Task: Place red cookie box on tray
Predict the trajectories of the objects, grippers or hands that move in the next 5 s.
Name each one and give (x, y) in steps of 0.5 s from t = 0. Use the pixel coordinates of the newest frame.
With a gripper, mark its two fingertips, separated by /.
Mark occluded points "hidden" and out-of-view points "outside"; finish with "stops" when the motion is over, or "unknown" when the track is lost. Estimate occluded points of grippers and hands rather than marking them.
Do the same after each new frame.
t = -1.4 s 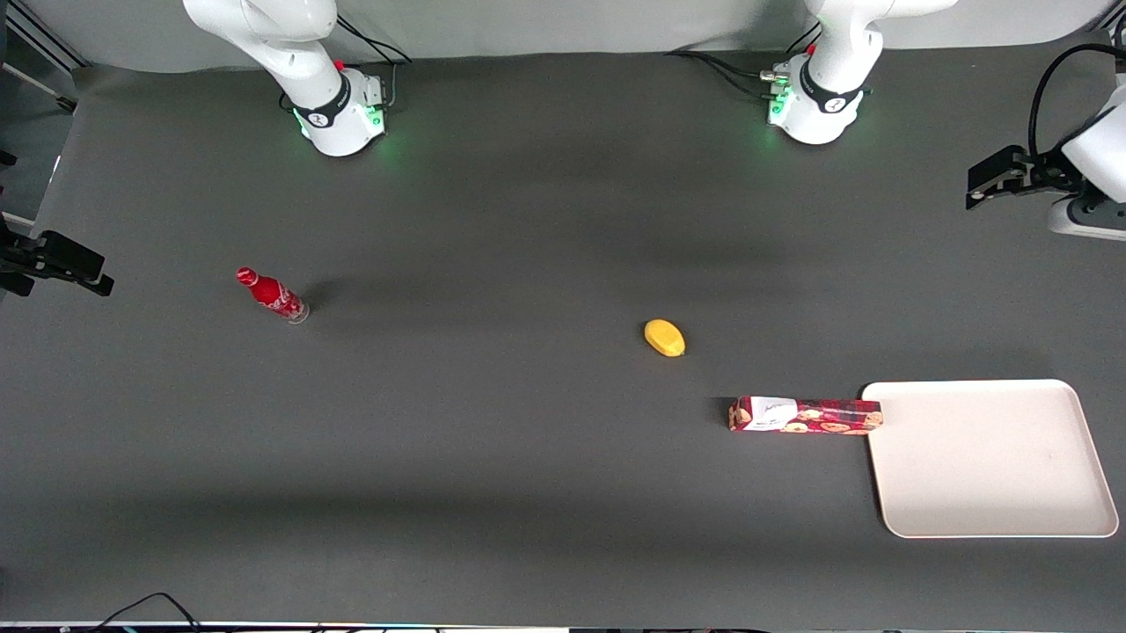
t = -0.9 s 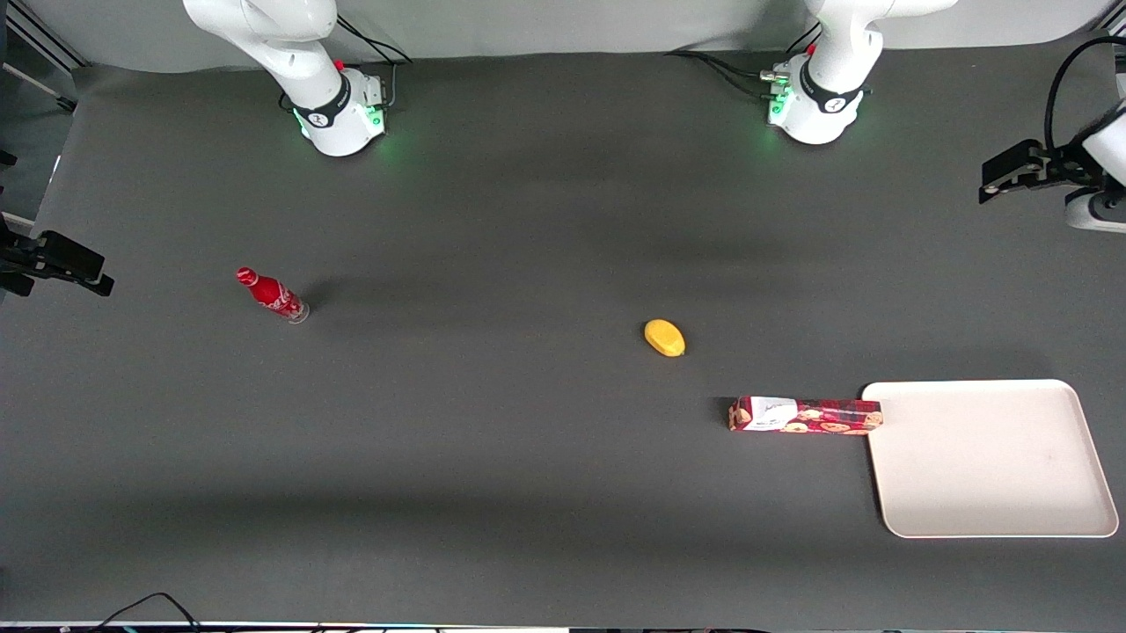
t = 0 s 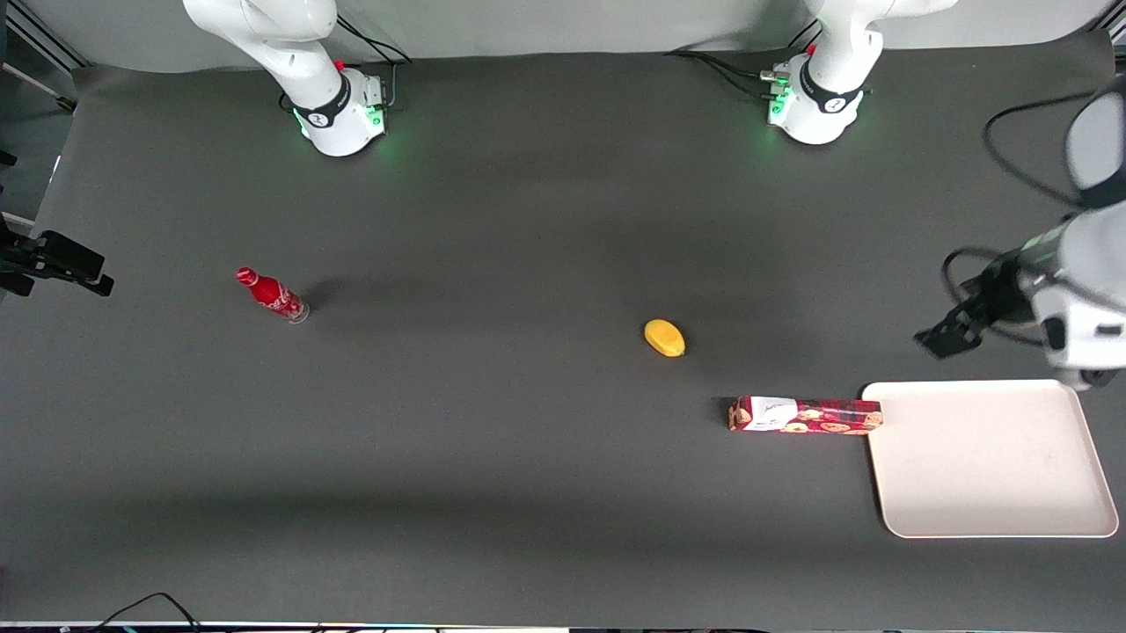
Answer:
red cookie box: (806, 415) (806, 415) (806, 415) (806, 415) (807, 419) (851, 420) (978, 408) (1078, 405) (1075, 440) (1078, 445) (1081, 448)
gripper: (920, 339)/(963, 292) (840, 407)/(858, 353) (810, 423)/(821, 375) (800, 430)/(811, 387) (803, 425)/(806, 413) (847, 429)/(849, 421) (970, 411)/(978, 404) (1070, 410)/(1081, 408) (1065, 445)/(1075, 445) (1071, 449)/(1081, 450) (1063, 452)/(1094, 455)

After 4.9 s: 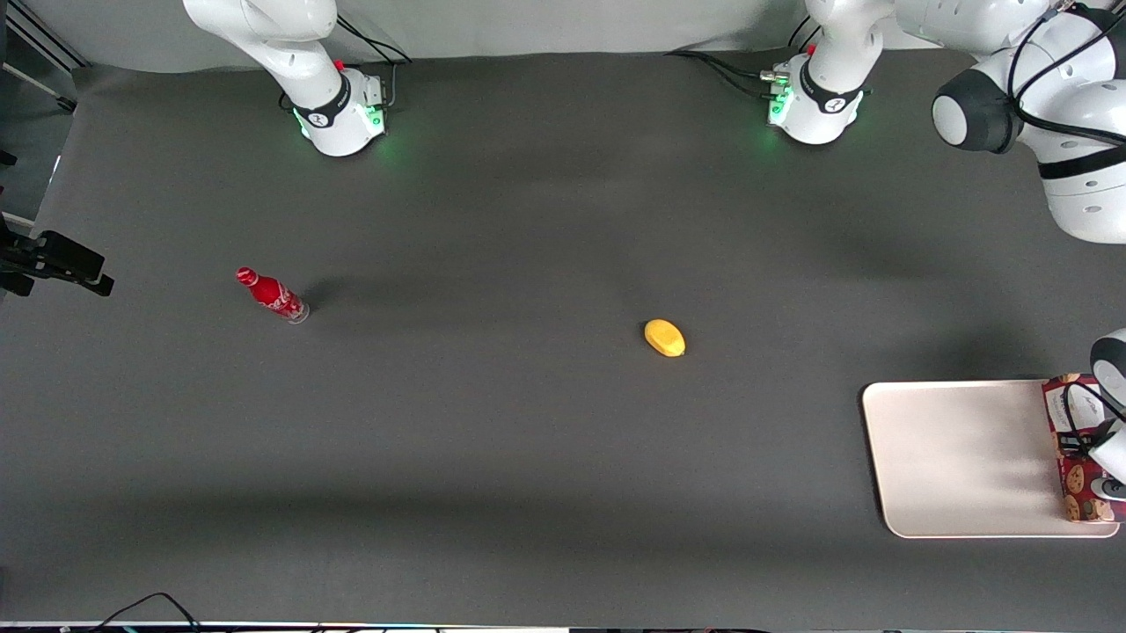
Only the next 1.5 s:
gripper: (1067, 453)/(1085, 455) (1085, 433)/outside outside outside

